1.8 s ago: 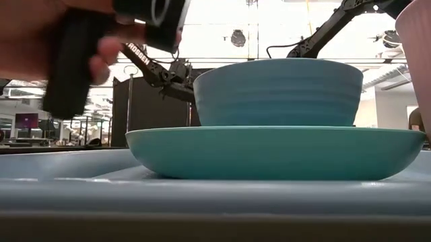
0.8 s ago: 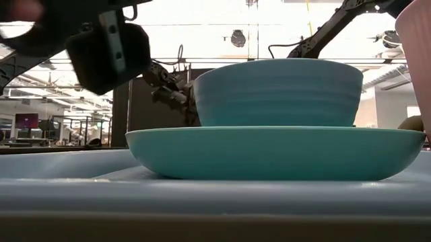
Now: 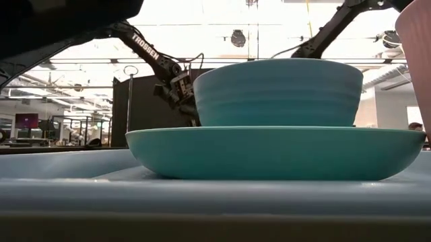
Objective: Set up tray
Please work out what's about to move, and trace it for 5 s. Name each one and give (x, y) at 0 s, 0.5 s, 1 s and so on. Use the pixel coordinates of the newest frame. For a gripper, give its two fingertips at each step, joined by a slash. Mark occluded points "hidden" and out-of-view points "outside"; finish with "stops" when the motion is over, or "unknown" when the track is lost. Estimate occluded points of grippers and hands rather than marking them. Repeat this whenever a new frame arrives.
blue-gray tray: (229, 183) (229, 183) (229, 183) (227, 185) (225, 188) (219, 193) (216, 193) stops
teal plate: (275, 152) (275, 152) (275, 152) (272, 153) (264, 154) (242, 155) (217, 155) (194, 155) stops
blue ribbed bowl: (277, 105) (277, 105) (277, 105) (275, 104) (269, 104) (251, 102) (232, 102) (215, 101) stops
pink ribbed cup: (428, 77) (428, 77) (428, 77) (428, 78) (426, 81) (423, 86) (414, 87) (404, 87) stops
left gripper: (203, 147)/(218, 141) (205, 147)/(217, 143) (205, 147)/(215, 143) (204, 147)/(214, 143) (203, 147)/(212, 144) (200, 147)/(210, 144) stops
right gripper: (275, 117)/(288, 121) (314, 129)/(327, 133) (329, 143)/(341, 146) (326, 143)/(338, 146) (322, 144)/(333, 147) (309, 145)/(319, 148) (289, 145)/(300, 148) (271, 145)/(282, 148) (273, 145)/(286, 148) (286, 145)/(304, 149) (301, 147)/(321, 150)

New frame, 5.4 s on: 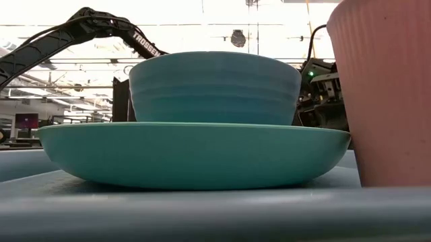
blue-gray tray: (213, 194) (210, 196) (207, 198) stops
teal plate: (194, 155) (175, 155) (157, 155) (148, 155) (144, 155) stops
blue ribbed bowl: (215, 101) (202, 100) (189, 99) (181, 98) stops
pink ribbed cup: (404, 87) (395, 88) (387, 89) (381, 89) stops
left gripper: (198, 147)/(207, 144) (196, 147)/(205, 144) (194, 147)/(203, 144) (193, 147)/(202, 144) (193, 147)/(202, 144) (195, 145)/(205, 142) (199, 141)/(211, 137) stops
right gripper: (311, 147)/(330, 150) (303, 147)/(321, 150) (295, 147)/(312, 150) (276, 146)/(294, 149) (260, 144)/(279, 148) (256, 143)/(273, 148) (255, 143)/(271, 147) (253, 141)/(267, 145) (252, 141)/(265, 145) (250, 143)/(264, 147) (248, 143)/(262, 147)

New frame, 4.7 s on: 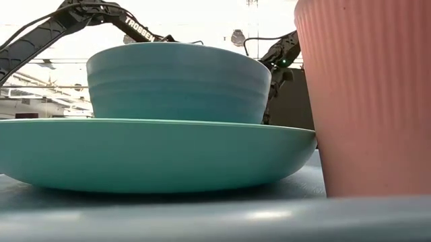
pink ribbed cup: (378, 89) (378, 89) (404, 89) (385, 89) (384, 89) (376, 89) (372, 89) stops
left gripper: (199, 140)/(211, 136) (199, 140)/(211, 136) (199, 140)/(211, 136) (199, 140)/(211, 136) (199, 140)/(211, 136) (199, 140)/(211, 136) (200, 140)/(212, 136) (203, 130)/(216, 125) (205, 119)/(219, 114) (203, 132)/(217, 126) (204, 134)/(218, 128)
right gripper: (249, 143)/(263, 147) (248, 144)/(261, 148) (249, 145)/(263, 149) (246, 143)/(260, 147) (241, 129)/(255, 134) (241, 136)/(255, 141) (239, 135)/(253, 140) (238, 129)/(252, 135) (241, 135)/(254, 140) (242, 142)/(256, 147) (253, 143)/(268, 148)

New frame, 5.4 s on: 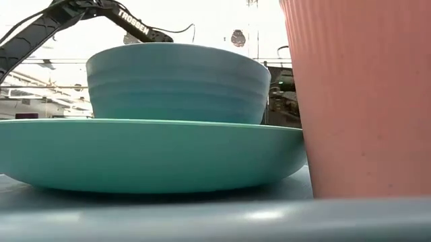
blue-gray tray: (205, 198) (205, 198) (205, 198) (205, 198) (205, 198) (203, 198) (193, 200) (189, 200) stops
teal plate: (144, 155) (144, 155) (144, 155) (144, 155) (144, 155) (132, 155) (53, 155) (28, 155) stops
blue ribbed bowl: (178, 97) (178, 97) (178, 97) (178, 97) (178, 97) (167, 97) (83, 96) (52, 96) stops
pink ribbed cup: (372, 89) (372, 89) (372, 89) (372, 89) (372, 89) (361, 89) (236, 91) (187, 93) stops
left gripper: (205, 133)/(218, 128) (210, 101)/(225, 95) (195, 88)/(209, 83) (181, 75)/(194, 70) (190, 74)/(203, 69) (195, 74)/(209, 69) (198, 74)/(211, 69) (198, 74)/(211, 69) outside outside outside
right gripper: (263, 144)/(280, 148) (317, 144)/(334, 148) (333, 146)/(352, 151) (350, 148)/(369, 153) (339, 149)/(358, 155) (331, 151)/(350, 156) (296, 154)/(317, 161) (287, 155)/(309, 163) (278, 148)/(297, 156) (256, 137)/(272, 145) (249, 135)/(262, 142)

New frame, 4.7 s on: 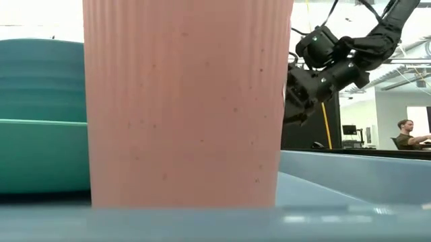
right gripper: (248, 133)/(261, 141) (251, 136)/(264, 142) (255, 133)/(269, 138) (257, 133)/(271, 138) (259, 132)/(272, 137) (259, 127)/(273, 132) (260, 122)/(273, 128) (258, 114)/(272, 120) (249, 92)/(263, 99) (239, 69)/(254, 78) (236, 55)/(251, 64)

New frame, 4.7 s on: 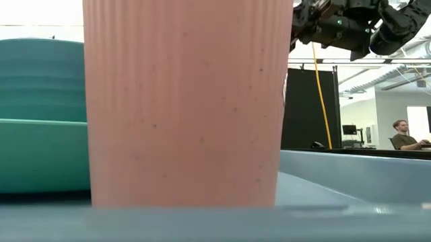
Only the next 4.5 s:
right gripper: (236, 61)/(251, 70) (236, 51)/(251, 61) (237, 42)/(252, 51) (237, 40)/(252, 50) (237, 40)/(252, 50) (233, 44)/(248, 54) (233, 44)/(248, 54) (233, 44)/(248, 54) (233, 50)/(248, 60) (233, 57)/(248, 67)

